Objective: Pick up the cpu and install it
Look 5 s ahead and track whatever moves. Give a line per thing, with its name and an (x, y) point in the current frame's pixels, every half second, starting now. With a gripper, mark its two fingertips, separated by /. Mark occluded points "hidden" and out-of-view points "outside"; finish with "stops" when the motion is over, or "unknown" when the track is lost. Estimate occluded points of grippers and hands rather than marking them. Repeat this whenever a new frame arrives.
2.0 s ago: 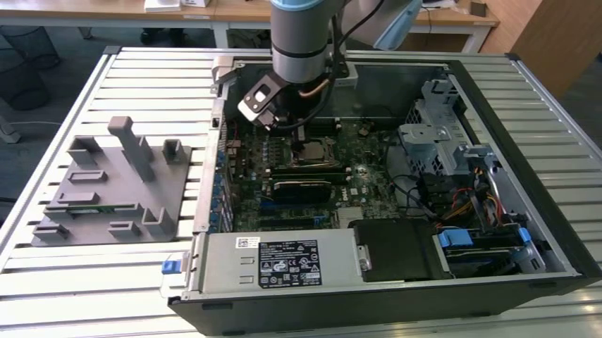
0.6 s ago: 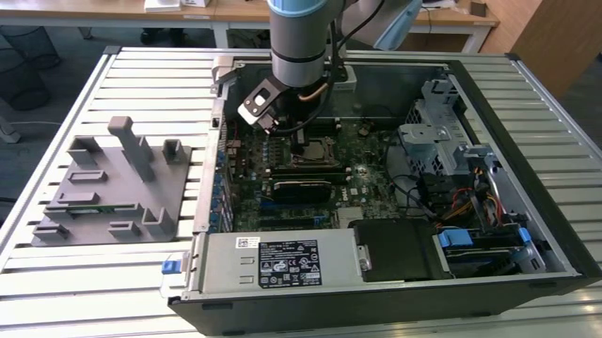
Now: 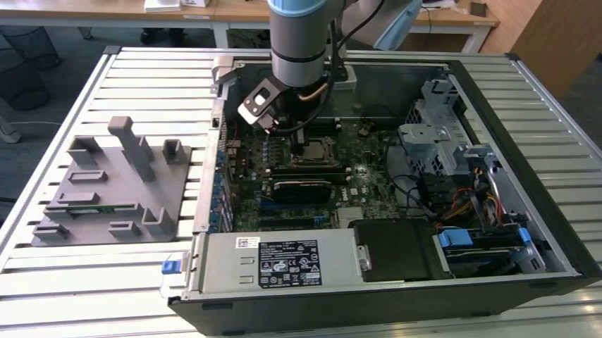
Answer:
gripper: (296, 160)/(296, 160) (296, 159)/(296, 159) (296, 157)/(296, 157) (298, 158)/(298, 157) (301, 158)/(301, 157) (305, 157)/(304, 157) (307, 157)/(307, 157) (308, 157)/(308, 157) (310, 157)/(310, 157) stops

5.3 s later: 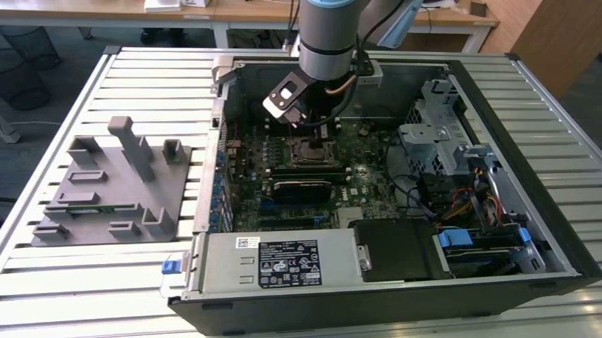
gripper: (315, 156)/(315, 156) (315, 151)/(315, 151) (315, 146)/(315, 146) (315, 141)/(315, 140) stops

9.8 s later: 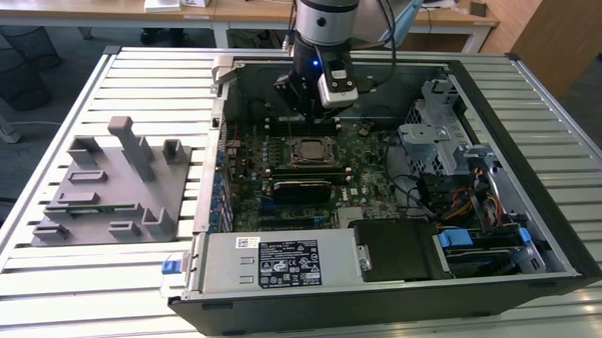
gripper: (309, 141)/(308, 141) (307, 139)/(306, 139) (307, 139)/(306, 139) (308, 140)/(307, 140) (308, 140)/(307, 140) (307, 140)/(307, 140) (306, 141)/(306, 141) (295, 142)/(295, 142) (286, 142)/(286, 142) (282, 137)/(282, 137) (279, 133)/(278, 133)

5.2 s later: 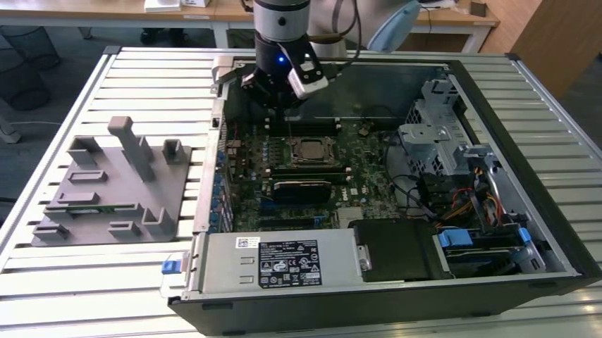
metal CPU socket lever: (290, 128) (290, 128) (290, 128) (291, 128) (297, 129) (301, 130) stops
gripper: (279, 132)/(278, 132) (279, 132)/(278, 132) (280, 132)/(280, 132) (283, 132)/(283, 132) (291, 131)/(290, 131) (296, 131)/(295, 131) (296, 128)/(295, 128) (298, 130)/(297, 130) (301, 131)/(301, 131) stops

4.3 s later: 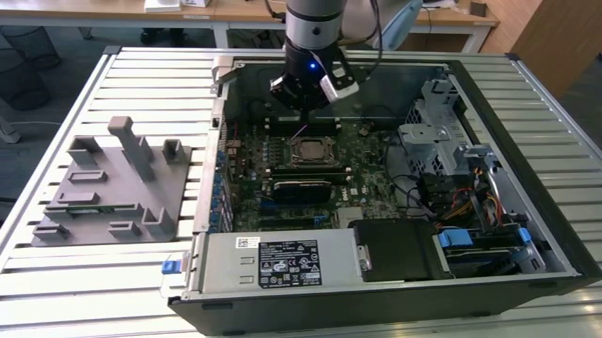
gripper: (303, 131)/(303, 131) (304, 132)/(304, 132) (307, 133)/(306, 133) (308, 134)/(308, 134) (310, 136)/(310, 136) (313, 137)/(312, 137) (315, 138)/(315, 138) (317, 140)/(317, 140) stops

